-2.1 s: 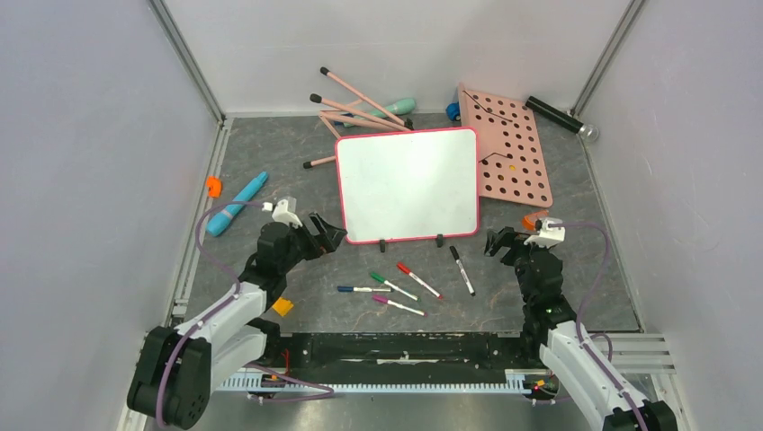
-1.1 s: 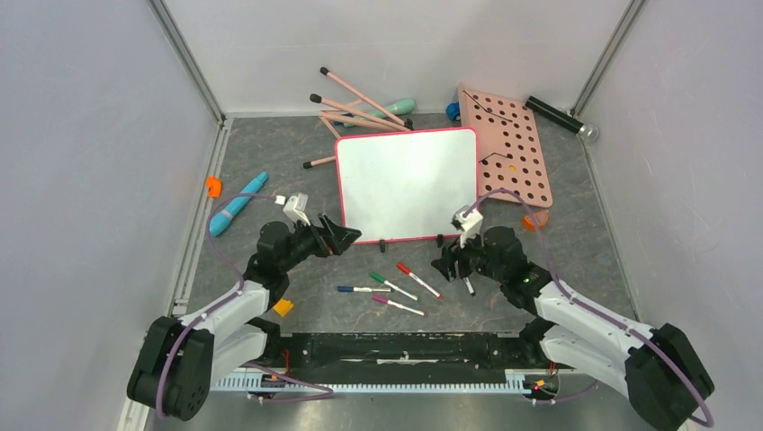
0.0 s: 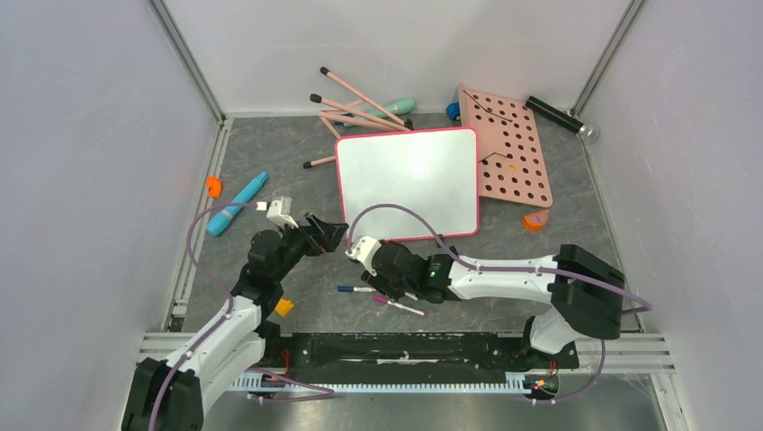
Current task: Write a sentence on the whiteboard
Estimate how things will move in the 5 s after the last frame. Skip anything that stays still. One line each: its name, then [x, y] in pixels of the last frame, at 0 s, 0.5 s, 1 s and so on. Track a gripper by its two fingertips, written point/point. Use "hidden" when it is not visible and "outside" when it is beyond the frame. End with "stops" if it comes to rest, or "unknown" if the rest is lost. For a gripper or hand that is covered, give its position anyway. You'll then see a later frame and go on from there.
blue marker: [364, 288] [364, 288] hidden [374, 273] [393, 271] [392, 273] [391, 273] [389, 271] [374, 252] [365, 237] [364, 237]
blue marker cap: [345, 288] [345, 288] hidden [356, 258] [378, 256] [378, 256] hidden hidden hidden hidden hidden
magenta marker: [398, 306] [398, 306] [395, 313] [390, 327] stops
robot's left gripper: [324, 227]/[345, 224] [295, 237]/[319, 225] [279, 240]/[301, 224] [310, 236]/[331, 228] [354, 238]/[363, 238] [372, 242]/[378, 247] [379, 250]/[382, 254] [378, 250]/[379, 250] [360, 230]/[360, 230] [350, 216]/[350, 216] [345, 214]/[345, 214]
robot's right gripper: [380, 287]/[385, 277] [369, 292]/[374, 282] [361, 289]/[362, 288] [373, 270]/[373, 270] [392, 271]/[392, 271] [386, 268]/[386, 268] [381, 267]/[381, 267] [377, 271]/[382, 265] [385, 256]/[396, 243] [364, 237]/[364, 229] [377, 236]/[377, 227]

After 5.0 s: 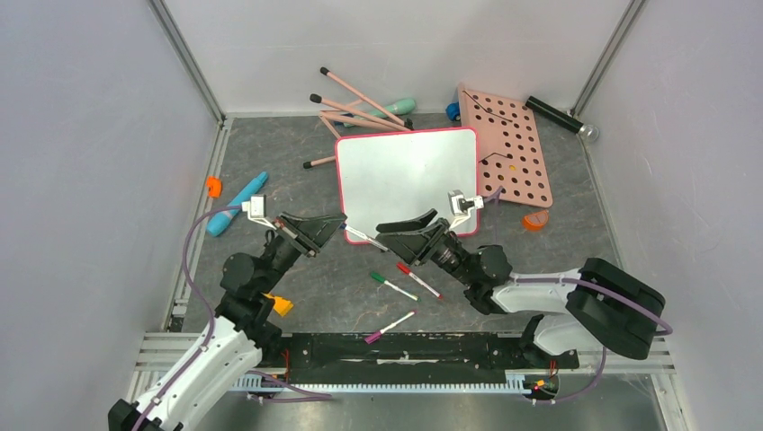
blue marker: [364, 237] [365, 233] [365, 233] [364, 235] [375, 238] [394, 242] [414, 246] [428, 252] [435, 254] [441, 252] [451, 247]
robot's left gripper: [345, 214]/[345, 214] [352, 212]/[352, 212] [347, 211]/[347, 211] [349, 213]/[349, 213] [349, 215]/[349, 215] [324, 207]/[325, 207] [305, 247]/[305, 246] [304, 256]/[304, 255] [303, 261]/[305, 259] [303, 254]/[326, 240] [316, 242]/[342, 236]
robot's right gripper: [376, 236]/[377, 227] [361, 244]/[361, 240] [362, 244]/[363, 241] [363, 243]/[363, 240] [363, 241]/[363, 241] [402, 269]/[402, 268] [415, 263]/[415, 262] [430, 260]/[431, 260] [440, 262]/[441, 262] [444, 257]/[445, 257] [448, 259]/[450, 259]

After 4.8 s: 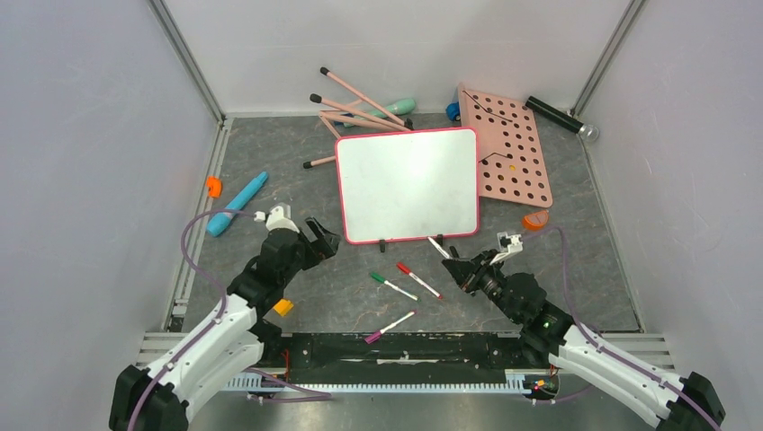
blue marker: [444, 252] [459, 242] [475, 231] [483, 221] [473, 204] [467, 194] [468, 195] [469, 197] [471, 198] [473, 200] [479, 216]
robot's left gripper: [312, 248]/[337, 237] [319, 239]/[345, 236] [320, 233]/[347, 231] [318, 207]/[340, 205] [337, 198]/[353, 203] [355, 198]/[362, 203] [359, 200]/[362, 206] [358, 213]/[361, 218] stops
robot's right gripper: [444, 260]/[445, 260] [469, 243]/[471, 243] [491, 232]/[493, 233] [477, 218]/[479, 218] [469, 200]/[471, 200] [466, 197]/[468, 196] [467, 201]/[469, 201] [469, 202]/[471, 201] [471, 203]/[473, 203] [472, 206]/[474, 206] [479, 218]/[481, 217]

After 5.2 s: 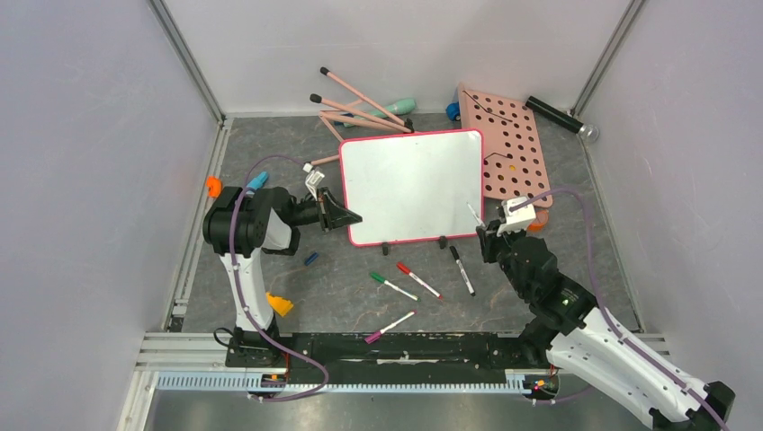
blue marker: [482, 223] [476, 223] [456, 211] hidden hidden hidden hidden hidden hidden hidden hidden
robot's right gripper: [479, 226]/[481, 225] [475, 228]/[477, 227] [456, 216]/[458, 215] [409, 188]/[410, 187] [364, 173]/[366, 172] [361, 164]/[363, 163] [366, 164]/[368, 163] [368, 166]/[369, 166] stops

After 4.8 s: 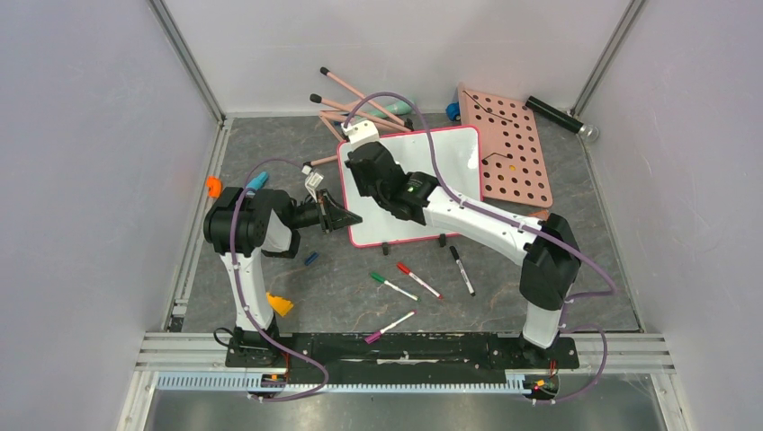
robot's right gripper: [363, 171]/[365, 170] [369, 172]/[371, 171] [374, 178]/[376, 177] [366, 182]/[368, 181] [370, 170]/[371, 169] [380, 170]/[382, 169] [382, 172]/[383, 171] [381, 171]/[383, 170] [382, 178]/[384, 177] [382, 177]/[384, 176] [383, 170]/[385, 169]

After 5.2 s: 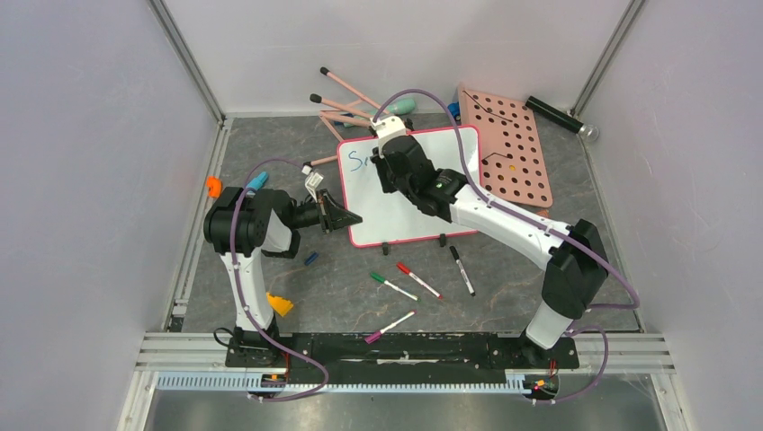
robot's right gripper: [383, 169]/[385, 168] [388, 172]/[390, 172] [389, 176]/[391, 175] [388, 171]/[390, 171] [390, 166]/[391, 165] [394, 168]/[396, 167] [396, 175]/[397, 174] [400, 173]/[402, 172] [402, 156]/[404, 155] stops

